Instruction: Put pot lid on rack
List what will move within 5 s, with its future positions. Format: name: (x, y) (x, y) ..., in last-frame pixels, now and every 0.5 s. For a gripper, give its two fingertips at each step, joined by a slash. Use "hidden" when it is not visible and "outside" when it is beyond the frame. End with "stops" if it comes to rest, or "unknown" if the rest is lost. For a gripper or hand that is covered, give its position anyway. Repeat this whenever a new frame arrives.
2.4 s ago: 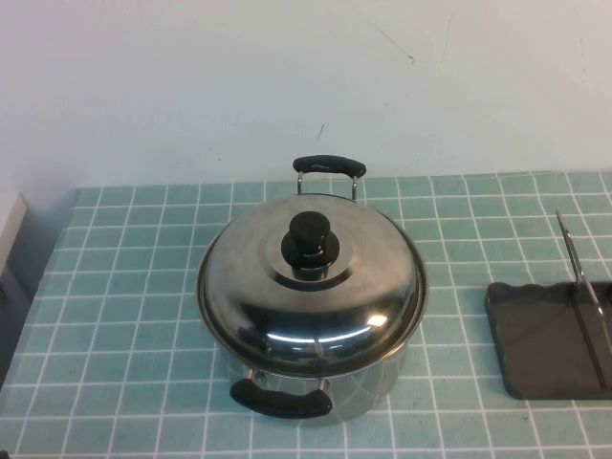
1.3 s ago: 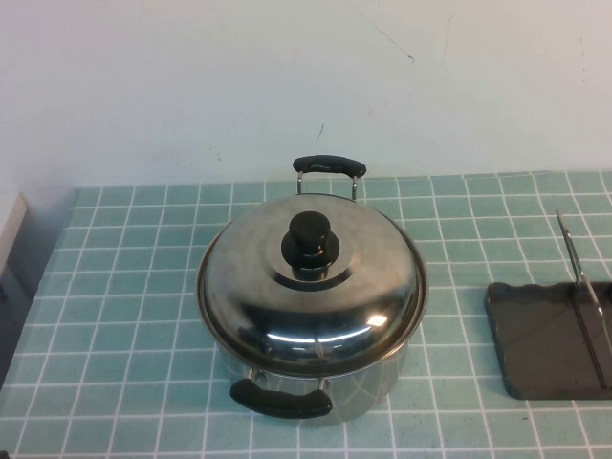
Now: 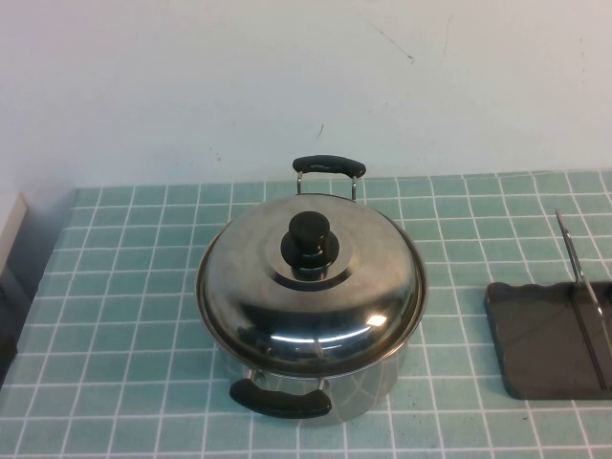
steel pot lid with black knob: (312, 280) (312, 280) (312, 280) (312, 280) (313, 280) (370, 240) (396, 243) (395, 241) (391, 236) (371, 215) (389, 238)
left gripper: outside (137, 216)/(208, 246) (255, 200)/(318, 229) (300, 198)/(352, 221) (303, 204)/(344, 221) (319, 146)/(356, 154) (340, 140)/(379, 153) (340, 138)/(379, 150) (336, 134)/(377, 146) (313, 116)/(356, 129) (338, 134)/(380, 151)
right gripper: outside outside outside outside outside outside outside outside (517, 204)/(526, 184) (510, 203)/(517, 185) (499, 204)/(514, 188)

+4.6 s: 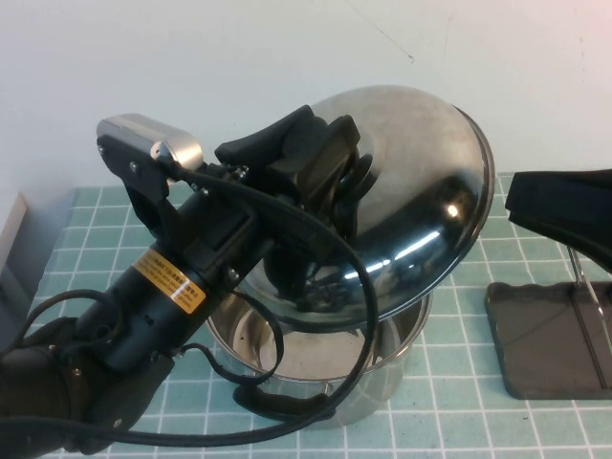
steel pot lid with black knob: (366, 210) (395, 245) (475, 228) (556, 150) (581, 170) (593, 218) (602, 257) (602, 261) stops
left gripper: (308, 112)/(351, 125) (346, 139)/(387, 157) (394, 165)/(434, 183) (352, 140)/(385, 155) (317, 157)/(344, 170) (290, 189)/(311, 198) (268, 214)/(285, 221) outside outside outside outside
right gripper: (509, 203)/(514, 186) (496, 204)/(514, 189) (493, 195)/(525, 183) (551, 167)/(574, 156) (568, 183)/(588, 174) (571, 212)/(592, 206) (574, 234)/(595, 231) outside outside outside outside

